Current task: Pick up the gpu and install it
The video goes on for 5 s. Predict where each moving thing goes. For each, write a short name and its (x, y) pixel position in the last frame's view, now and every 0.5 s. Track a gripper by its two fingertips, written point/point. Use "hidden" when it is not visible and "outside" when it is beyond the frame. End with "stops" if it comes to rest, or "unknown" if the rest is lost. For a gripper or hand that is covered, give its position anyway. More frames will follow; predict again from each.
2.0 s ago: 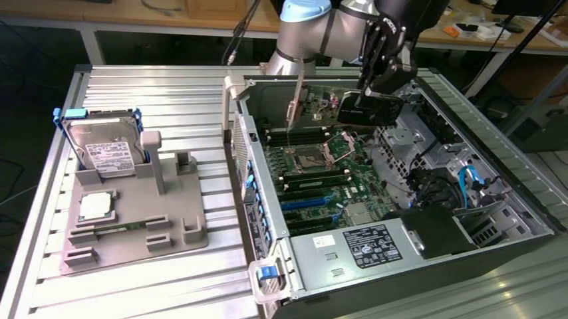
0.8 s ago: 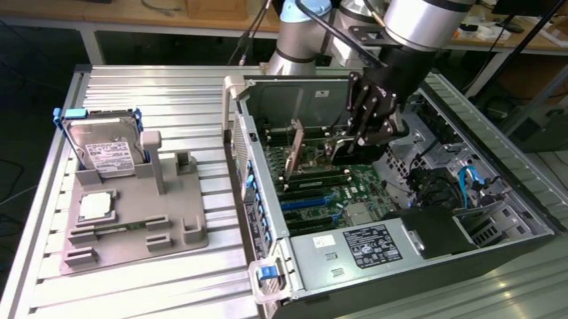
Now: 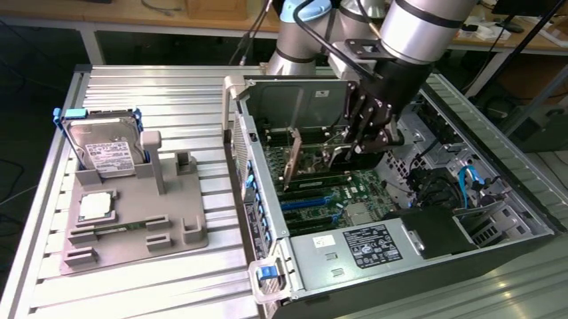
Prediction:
graphics card with black cooler: (335, 159) (330, 162) (326, 167) (324, 175) (320, 178) (317, 181) (316, 182) (314, 184) stops
gripper: (348, 147)/(352, 156) (344, 152)/(348, 160) (336, 156)/(340, 165) (337, 164)/(341, 172) (333, 167)/(337, 176) (329, 169)/(333, 178) (328, 173)/(331, 181) stops

